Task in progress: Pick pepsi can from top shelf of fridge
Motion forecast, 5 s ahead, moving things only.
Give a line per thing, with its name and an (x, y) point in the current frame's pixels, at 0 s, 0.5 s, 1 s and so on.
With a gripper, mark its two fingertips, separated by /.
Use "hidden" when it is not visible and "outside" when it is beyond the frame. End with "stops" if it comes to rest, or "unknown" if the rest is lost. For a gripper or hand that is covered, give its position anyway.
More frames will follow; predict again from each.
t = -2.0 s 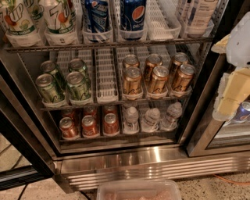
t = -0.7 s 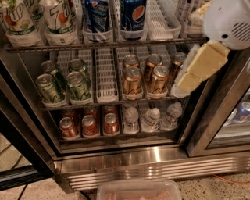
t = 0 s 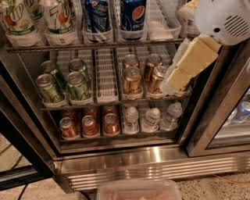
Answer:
robot gripper with yellow fingers: (164, 90)/(179, 11) (149, 94)/(180, 17) (132, 89)/(180, 16) (121, 76)/(184, 13) (120, 59)/(194, 11) (118, 50)/(195, 9) (116, 47)/(193, 6) (115, 40)/(181, 4) (116, 38)/(175, 3) (117, 32)/(168, 4) (118, 26)/(161, 5)

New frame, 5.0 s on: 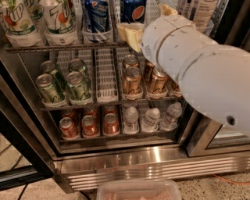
robot gripper with yellow fingers: (118, 26)/(161, 5) (116, 25)/(160, 7) (113, 25)/(157, 7) (112, 22)/(156, 6) (112, 20)/(157, 5) (112, 17)/(156, 4) (113, 15)/(156, 3) (114, 14)/(157, 3) (115, 13)/(157, 2) (115, 13)/(154, 3) (117, 12)/(149, 5)

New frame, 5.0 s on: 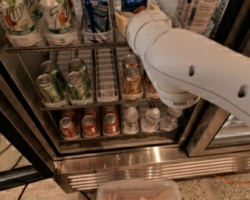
blue Pepsi can: (134, 18) (133, 18) (133, 18) (133, 19) (134, 19) (134, 19) (134, 18) (133, 17) (131, 11) (131, 9) (132, 5)
robot gripper with yellow fingers: (117, 12)/(149, 5) (117, 12)/(149, 5) (116, 12)/(148, 5) (116, 13)/(149, 5) (117, 13)/(150, 5) (117, 13)/(150, 5) (117, 13)/(150, 5) (116, 12)/(149, 4) (114, 8)/(147, 0) (115, 4)/(147, 0) (115, 0)/(148, 0)

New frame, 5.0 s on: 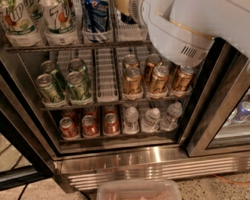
blue Pepsi can: (132, 5) (132, 4) (130, 9) (130, 8) (132, 5) (136, 3) (132, 5) (130, 9) (128, 13) (128, 19) (131, 28)
robot gripper with yellow fingers: (115, 0)/(148, 0) (114, 0)/(148, 0) (111, 2)/(145, 0) (111, 1)/(146, 0) (113, 0)/(147, 0) (116, 0)/(151, 0) (111, 0)/(147, 0) (108, 5)/(144, 0) (105, 9)/(141, 0) (105, 19)/(141, 4) (113, 37)/(147, 16)

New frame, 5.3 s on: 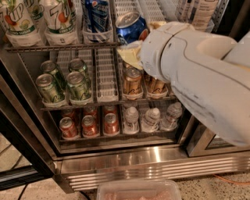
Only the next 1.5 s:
blue Pepsi can: (133, 34) (130, 45) (130, 53) (138, 50)
robot gripper with yellow fingers: (118, 49)/(150, 24) (117, 60)/(145, 33) (118, 69)/(141, 39) (128, 69)/(150, 35)

